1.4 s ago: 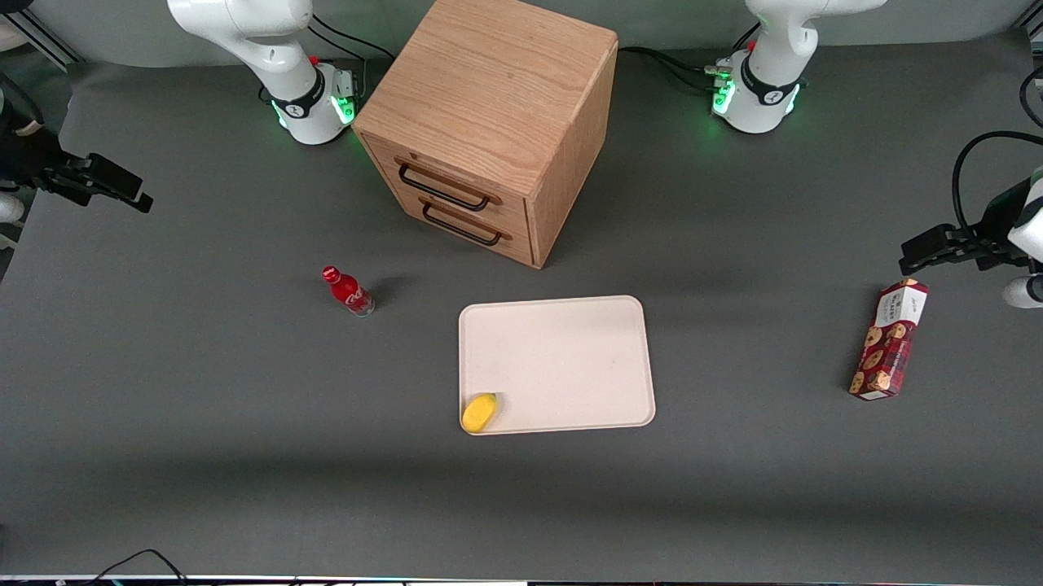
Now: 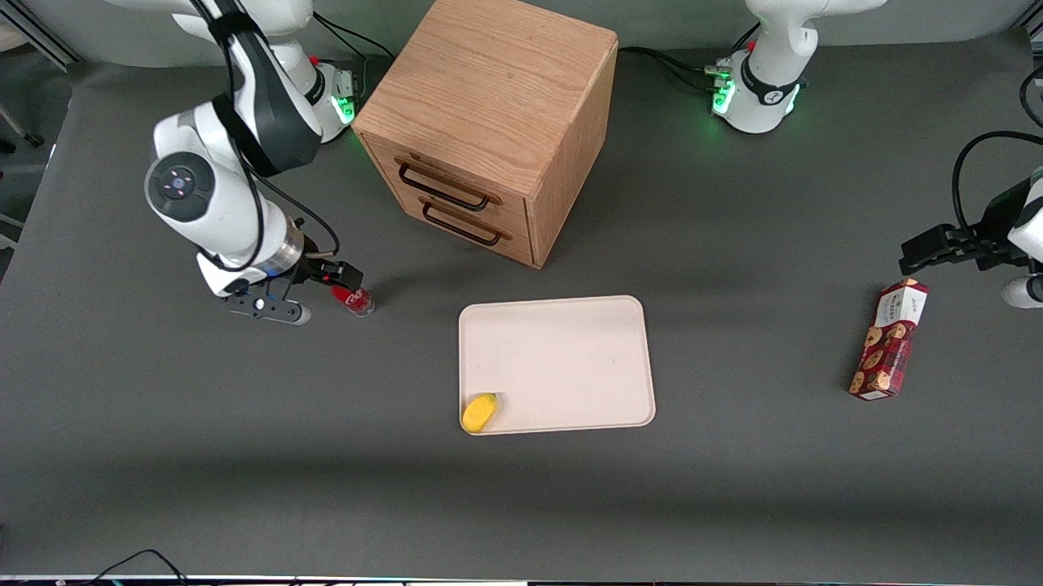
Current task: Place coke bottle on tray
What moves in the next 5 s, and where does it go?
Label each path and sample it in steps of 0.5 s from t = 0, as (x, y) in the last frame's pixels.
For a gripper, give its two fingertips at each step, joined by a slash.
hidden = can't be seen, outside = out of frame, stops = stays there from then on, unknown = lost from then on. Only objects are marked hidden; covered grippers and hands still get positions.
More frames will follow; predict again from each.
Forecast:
red coke bottle: (347, 291) (347, 291) (347, 291) (336, 293) (291, 268) (399, 286) (458, 313) (476, 328) stops
gripper: (305, 278)/(353, 287) (312, 276)/(357, 285) (321, 272)/(346, 277) (320, 275)/(336, 278) (255, 241)/(275, 244) (370, 259)/(388, 266) (458, 293)/(473, 301) (465, 306)/(478, 314) (438, 292)/(478, 315) (255, 214)/(319, 232) (115, 229)/(174, 242)

